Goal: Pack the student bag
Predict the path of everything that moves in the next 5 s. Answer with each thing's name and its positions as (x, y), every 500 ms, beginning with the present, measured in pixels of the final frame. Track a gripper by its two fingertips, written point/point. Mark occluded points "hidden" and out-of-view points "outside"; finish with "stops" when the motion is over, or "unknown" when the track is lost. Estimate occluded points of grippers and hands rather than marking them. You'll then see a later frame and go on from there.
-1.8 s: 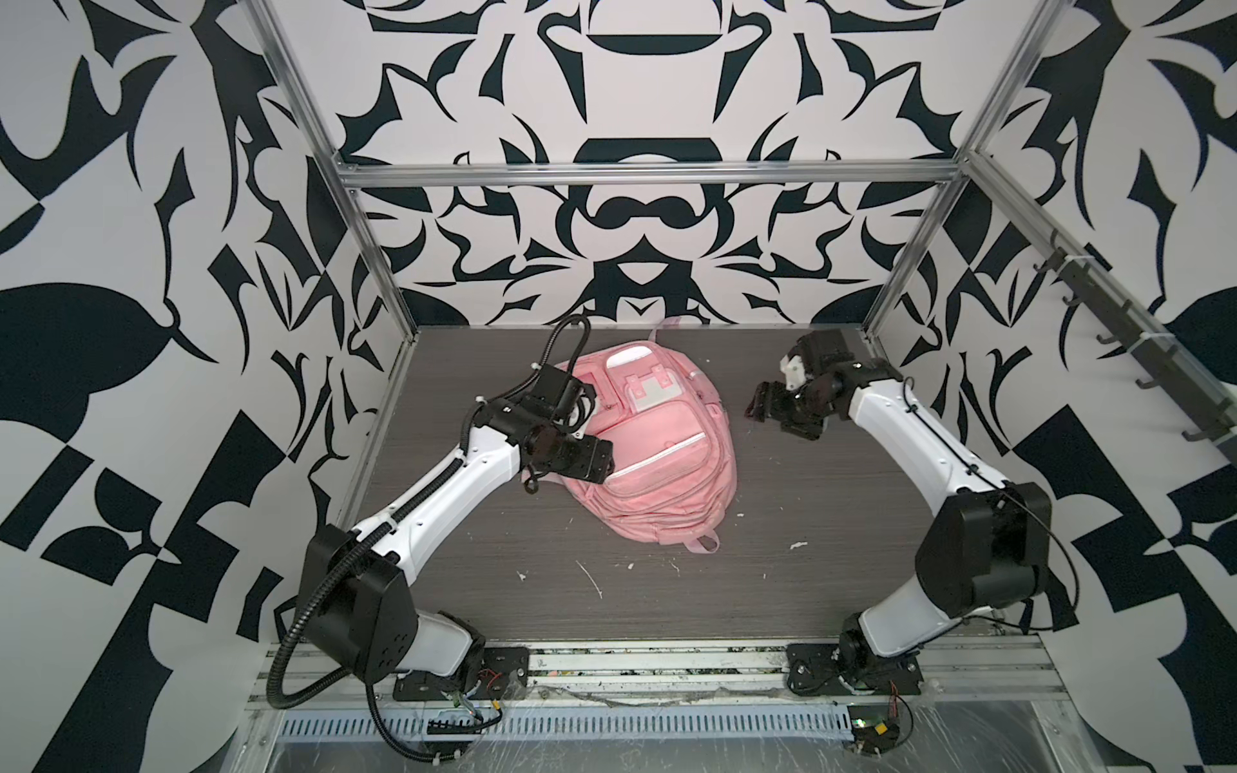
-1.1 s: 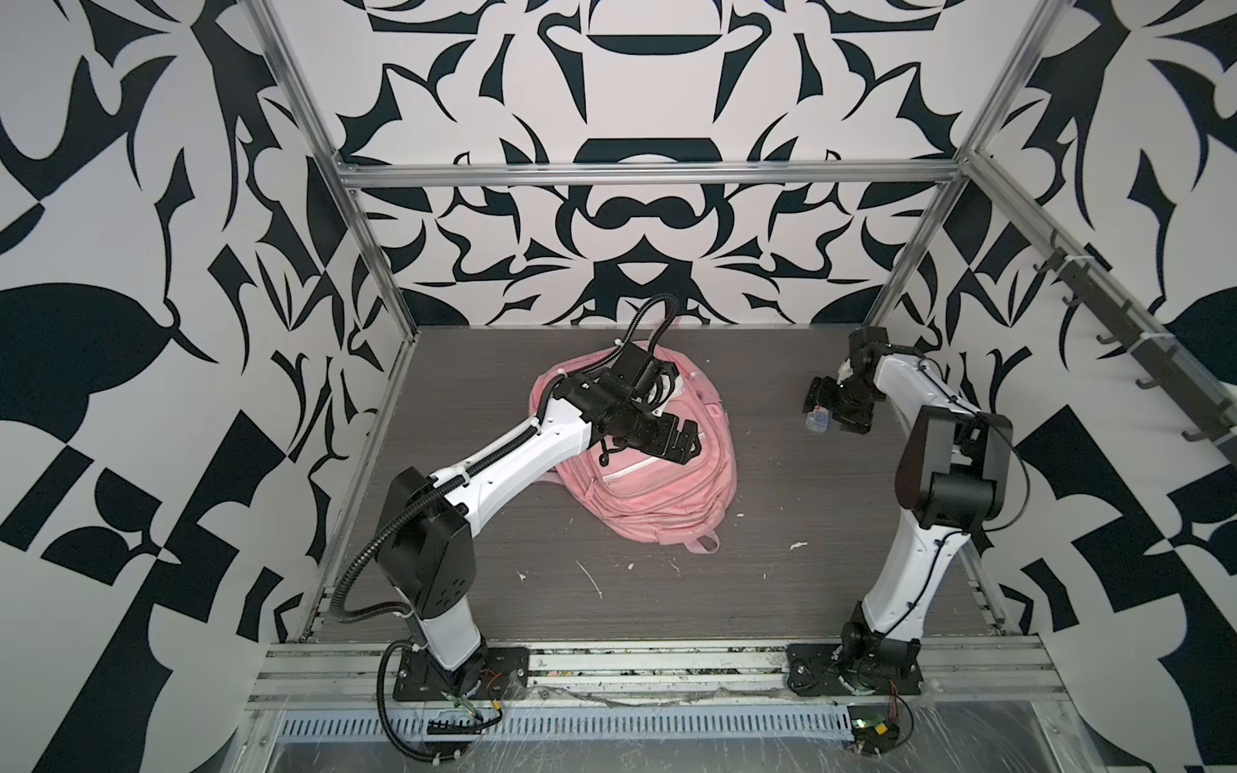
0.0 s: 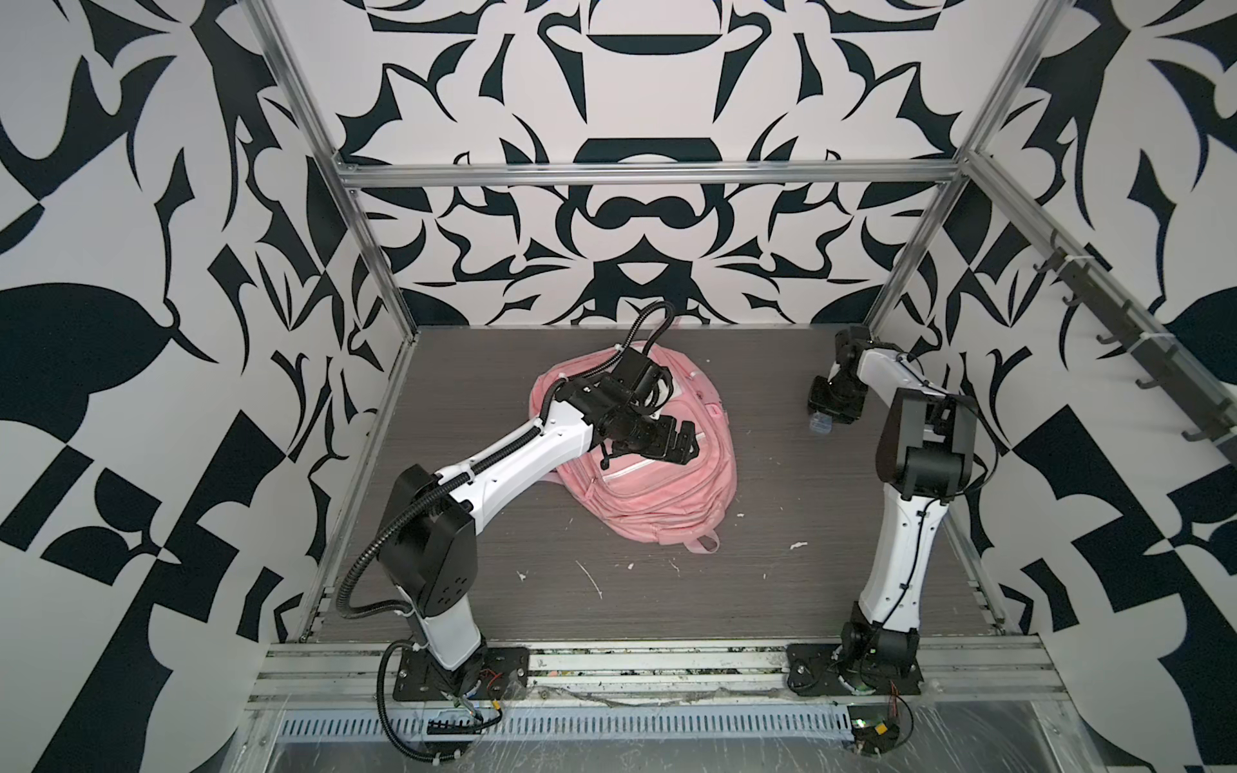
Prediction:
small clear plastic case: (821, 414) (821, 421) (800, 477) (802, 501) (801, 502) (798, 505) (800, 508) (805, 496) (798, 475) (771, 445) (732, 421)
robot's left gripper: (650, 446)/(697, 453) (641, 455)/(688, 461) (638, 459)/(685, 465) (639, 461)/(686, 467) (637, 466)/(684, 473) (639, 464)/(686, 471) (642, 467)/(682, 488) (658, 472)/(672, 482) (669, 476)/(671, 477) (677, 431)/(680, 431) (693, 396)/(695, 396)
robot's right gripper: (810, 413)/(831, 420) (808, 420)/(827, 426) (790, 476)/(810, 481) (790, 500)/(811, 504) (783, 501)/(816, 506) (785, 490)/(809, 494) (788, 495)/(808, 498) (794, 473)/(814, 476) (788, 463)/(808, 468) (757, 433)/(775, 441) (722, 401)/(736, 413)

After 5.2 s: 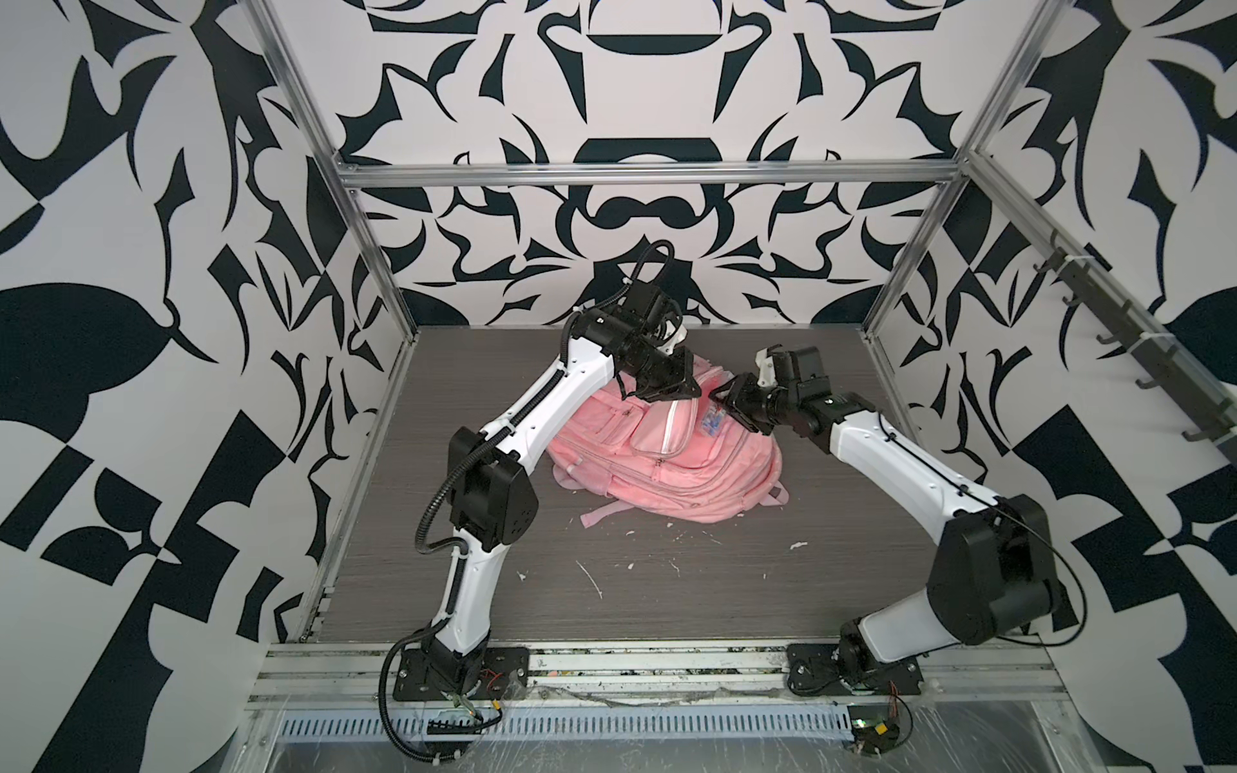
pink backpack: (665, 444) (669, 441) (663, 436) (657, 431) (654, 427) (652, 423) stops
robot's left gripper: (698, 395)/(701, 394) (706, 390)/(708, 389) (694, 384)/(696, 383) (687, 375)/(689, 374) (702, 376)/(703, 374) (704, 378)/(706, 376) (704, 383)/(708, 379) (677, 391)/(692, 375) (636, 420)/(650, 404) (626, 438)/(648, 416) (596, 492)/(629, 460)
robot's right gripper: (711, 395)/(724, 407) (685, 400)/(697, 411) (682, 398)/(705, 415) (703, 419)/(728, 431) (687, 457)/(712, 458) (675, 453)/(696, 453) (684, 459)/(688, 459) (688, 466)/(690, 466) (684, 466)/(698, 465) (690, 469)/(692, 469) (677, 474)/(678, 473)

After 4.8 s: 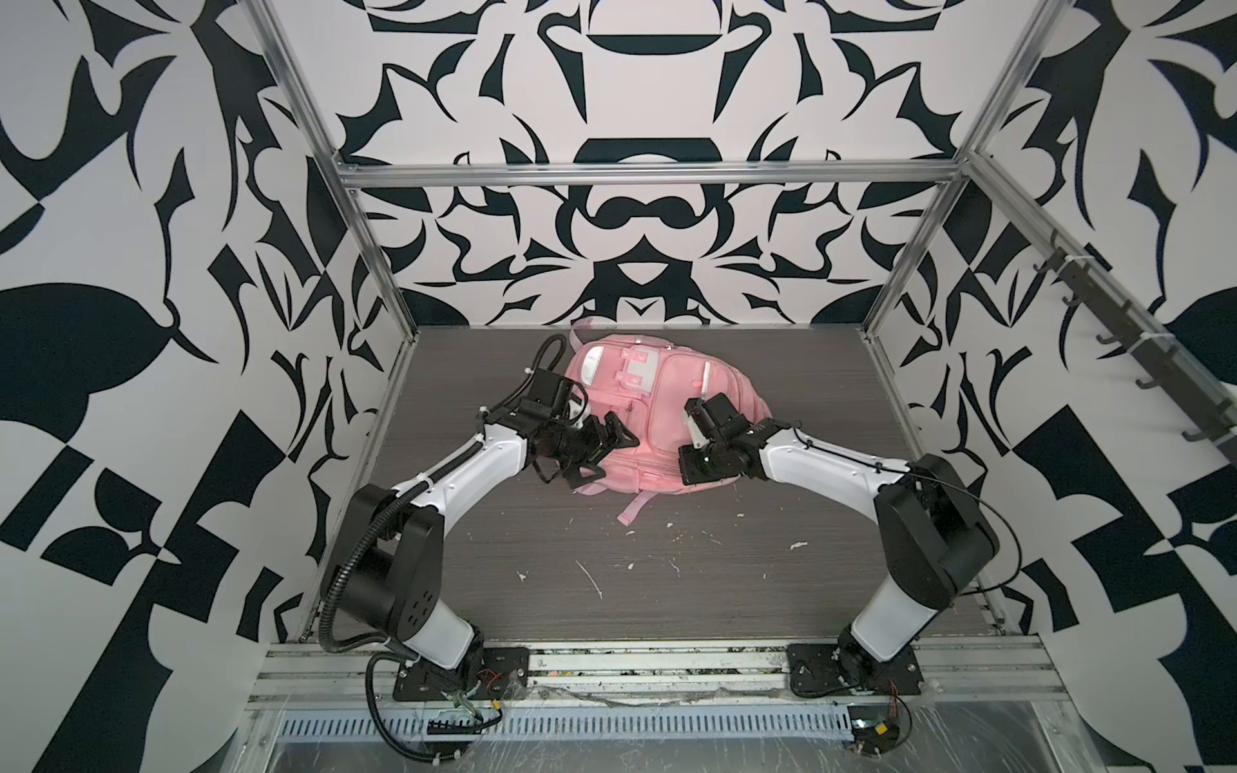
pink backpack: (661, 415) (651, 421) (649, 421) (647, 424) (647, 426) (648, 431) (633, 439) (629, 441) (622, 441) (617, 447) (617, 450)
robot's left gripper: (605, 471)/(637, 442) (605, 480)/(629, 452) (614, 468)/(615, 466) (598, 459)/(598, 458) (592, 455)/(593, 454) (565, 471)/(599, 443) (589, 519)/(607, 494) (596, 491)/(598, 488) (580, 481)/(582, 478) (556, 488)/(559, 485) (523, 457)/(557, 436)
robot's right gripper: (684, 470)/(685, 470) (662, 483)/(663, 483) (662, 484)/(664, 484) (679, 481)/(681, 480) (699, 474)/(701, 473) (696, 482)/(697, 481) (641, 499)/(643, 498) (634, 496)/(636, 495) (654, 480)/(656, 479) (687, 466)/(689, 465) (695, 463)/(697, 462)

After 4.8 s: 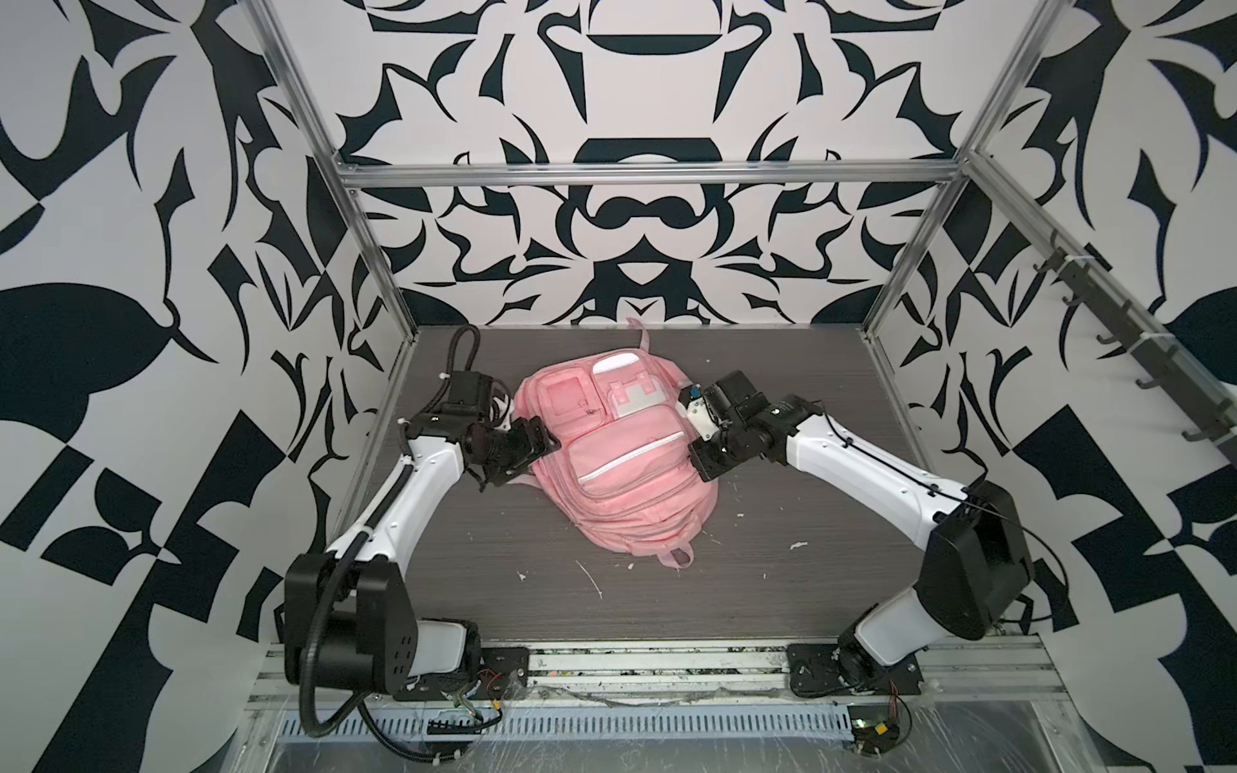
pink backpack: (617, 450) (618, 450) (599, 456) (601, 450) (607, 443) (636, 438) (668, 435) (700, 441) (701, 446) (694, 453) (684, 465)
robot's left gripper: (529, 468)/(560, 447) (552, 508)/(587, 488) (559, 559)/(587, 528) (558, 528)/(559, 525) (555, 515)/(557, 513) (559, 511)/(561, 509) (620, 497)/(623, 496) (630, 511)/(651, 504) (592, 429)/(624, 405) (606, 469)/(629, 449) (605, 493)/(630, 474)
robot's right gripper: (694, 462)/(695, 461) (688, 466)/(690, 465) (646, 494)/(647, 493) (640, 491)/(641, 489) (665, 461)/(667, 460) (678, 440)/(697, 430) (750, 428)/(781, 433) (802, 437)/(831, 455) (803, 429)/(824, 448) (759, 412)/(775, 422) (743, 409)/(759, 419)

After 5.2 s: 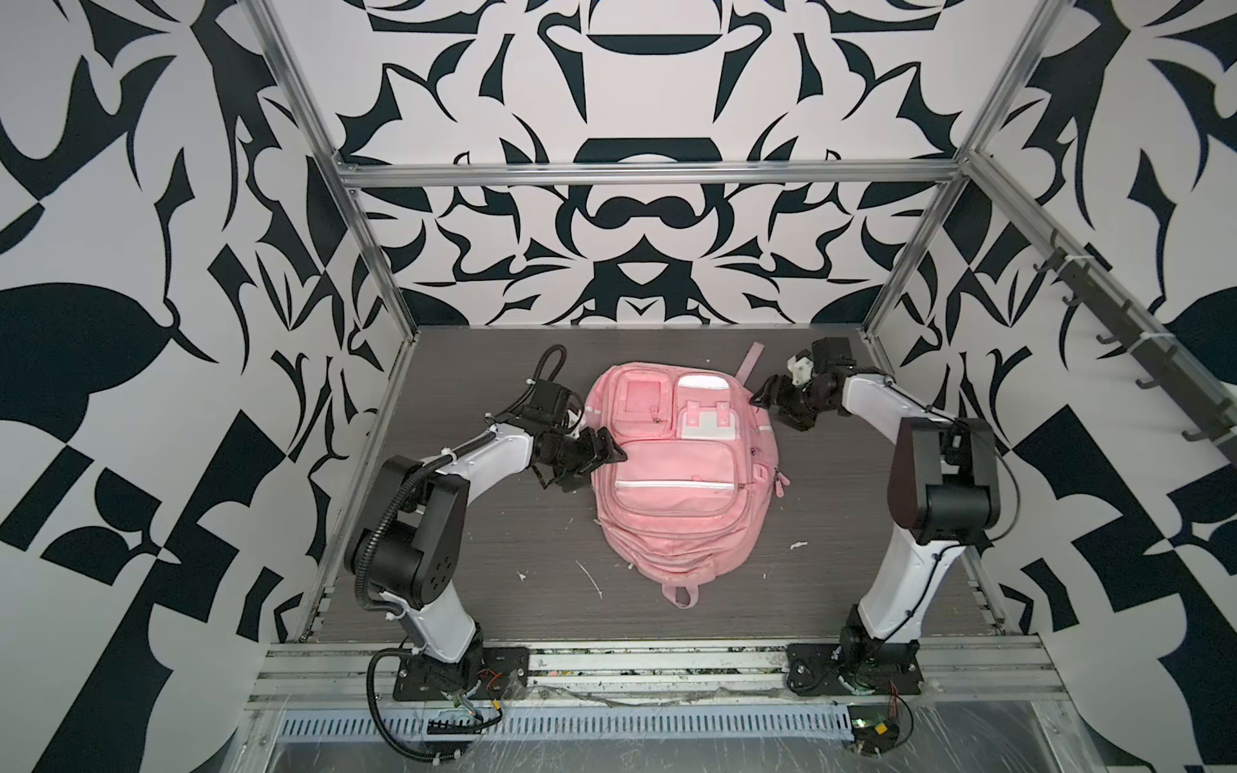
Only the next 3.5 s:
robot's left gripper: (596, 479)/(626, 458) (552, 478)/(593, 462) (458, 455)/(511, 445) (451, 439)/(499, 431) (467, 439)/(513, 435) stops
robot's right gripper: (752, 401)/(774, 417) (840, 389)/(890, 408) (870, 466)/(921, 497) (844, 439)/(892, 462) (824, 446)/(870, 465) (795, 440)/(840, 449) (777, 446)/(824, 447) (779, 444)/(826, 446)

